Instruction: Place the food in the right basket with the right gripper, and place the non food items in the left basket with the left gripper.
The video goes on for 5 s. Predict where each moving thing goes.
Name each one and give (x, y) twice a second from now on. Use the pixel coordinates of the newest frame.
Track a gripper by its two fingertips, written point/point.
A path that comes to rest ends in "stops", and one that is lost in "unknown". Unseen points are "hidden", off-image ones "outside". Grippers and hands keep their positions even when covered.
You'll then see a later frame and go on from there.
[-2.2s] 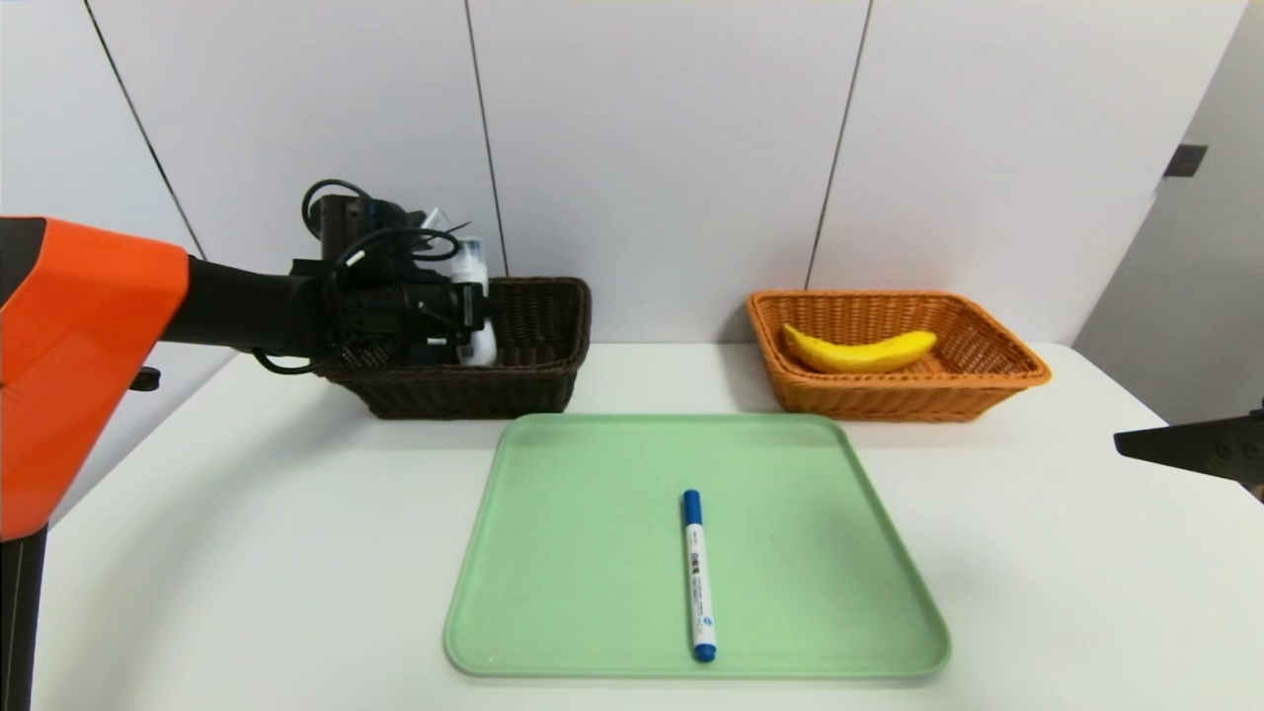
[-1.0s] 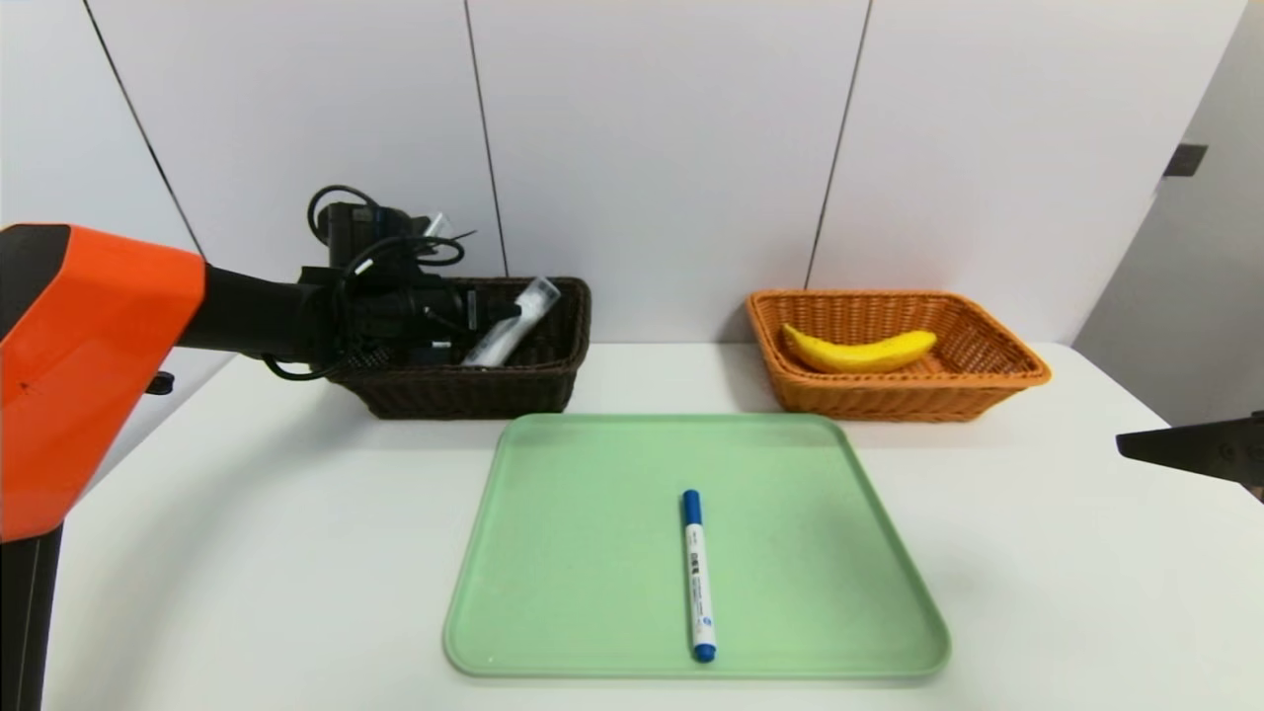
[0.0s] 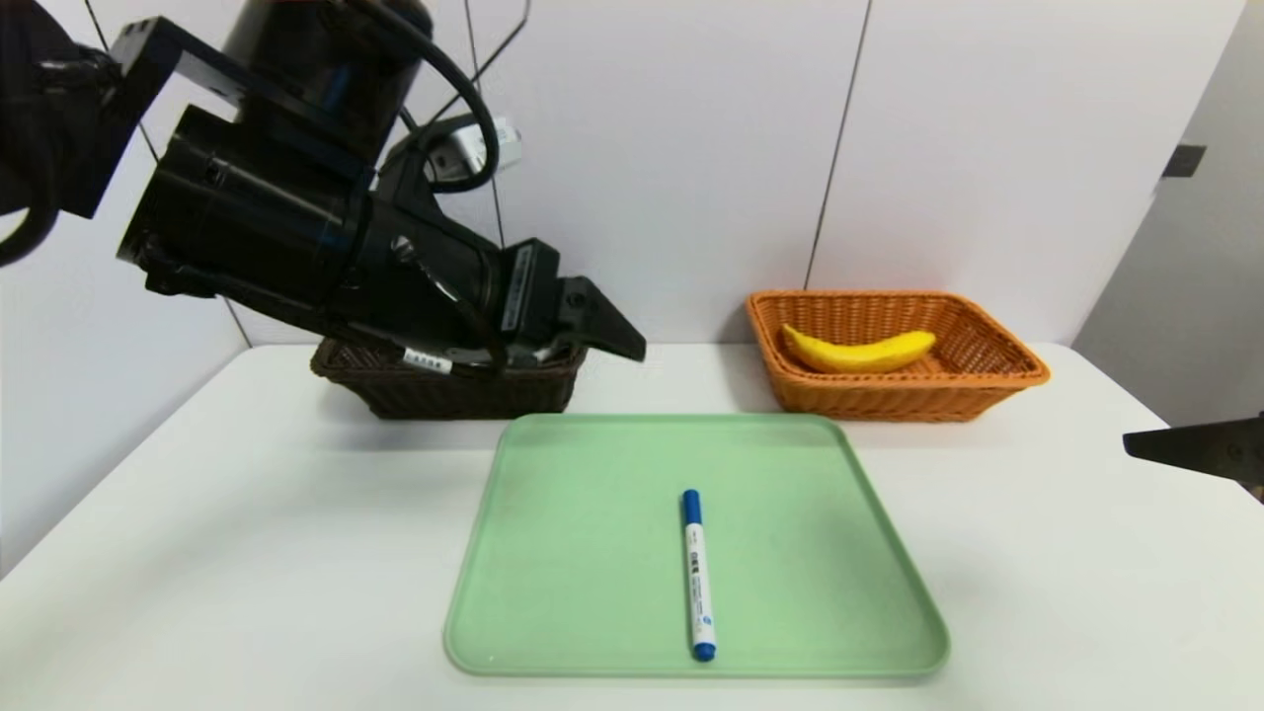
robot's left gripper: (533, 357)/(635, 343) (588, 439)/(716, 435) (604, 475)/(722, 488) (624, 507)/(738, 530) (631, 522)/(744, 540) (628, 525)/(738, 537) (632, 530)/(739, 543) (629, 534)/(735, 548) stops
robot's right gripper: (1136, 448)/outside (1147, 459)/outside (1159, 473)/outside (1165, 488)/outside (1178, 499)/outside (1186, 505)/outside (1201, 508)/outside (1203, 510)/outside (1207, 517)/outside stops

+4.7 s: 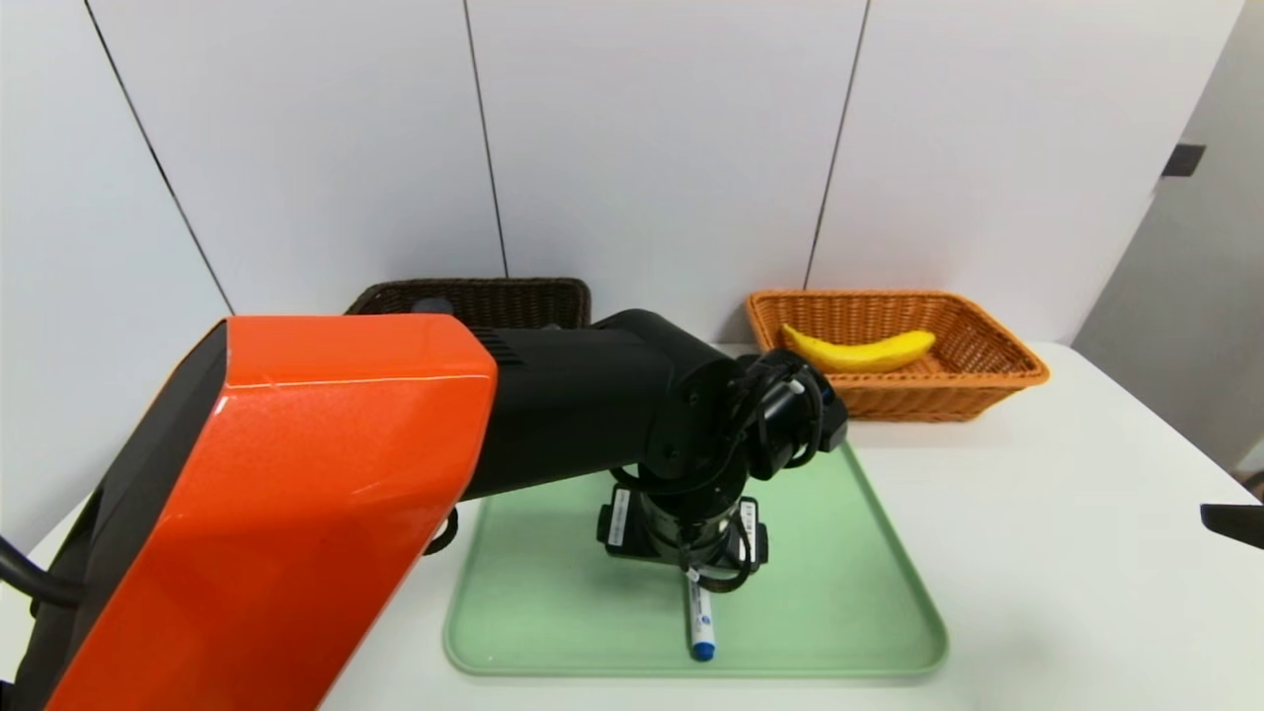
blue and white marker: (697, 575) (697, 575) (697, 575) (681, 573) (673, 565) (679, 498) (587, 300) (509, 296) (444, 295) (451, 308) (454, 319)
robot's left gripper: (628, 540)/(733, 553) (629, 541)/(734, 554) (647, 546)/(712, 555) (675, 550)/(684, 551) (674, 539)/(683, 540) (686, 473)/(696, 474) (596, 266)/(606, 266) (446, 224)/(454, 223) (444, 272)/(451, 270) (453, 283)/(460, 281) (451, 293)/(458, 292)

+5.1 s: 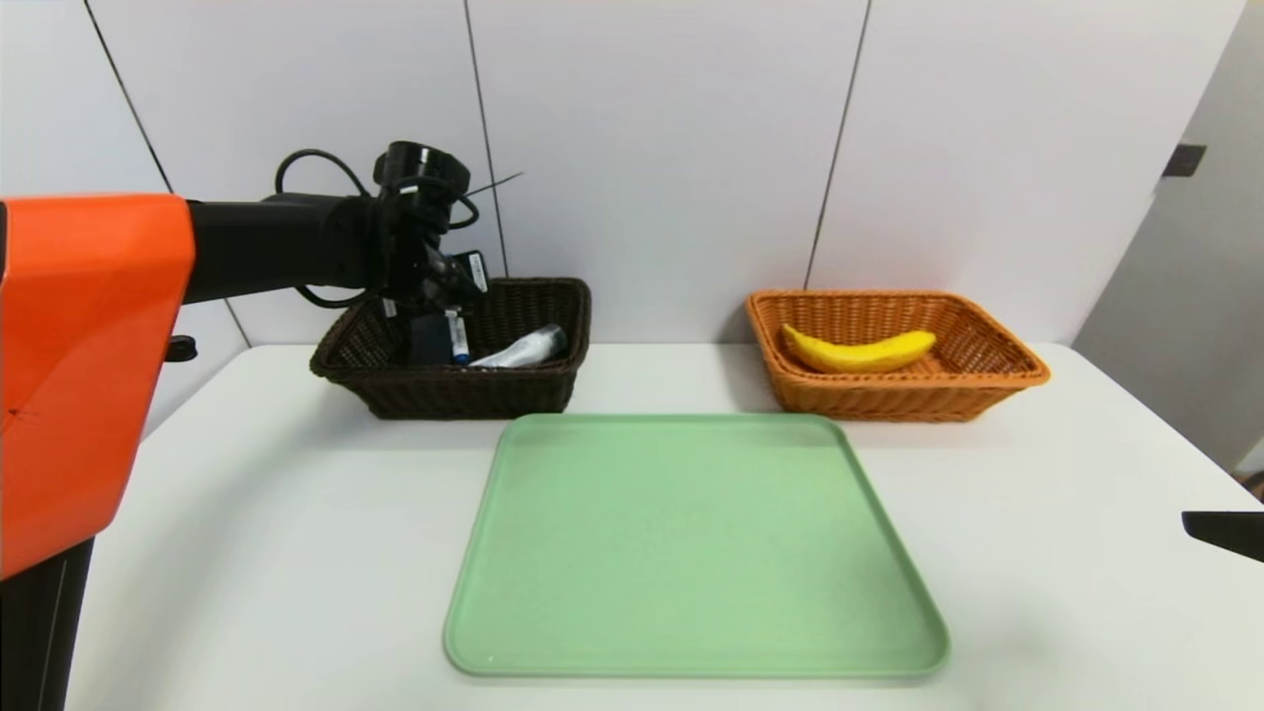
blue and white marker: (454, 322) (454, 337) (453, 352) (452, 365) stops
robot's left gripper: (452, 297)/(458, 295) (453, 310)/(459, 308) (438, 318)/(475, 309) (407, 284)/(472, 270) (317, 192)/(415, 188) (135, 238)/(270, 236) outside outside outside outside outside
robot's right gripper: (1195, 527)/outside (1196, 528)/outside (1195, 529)/outside (1197, 524)/outside (1218, 478)/outside outside outside outside outside outside outside

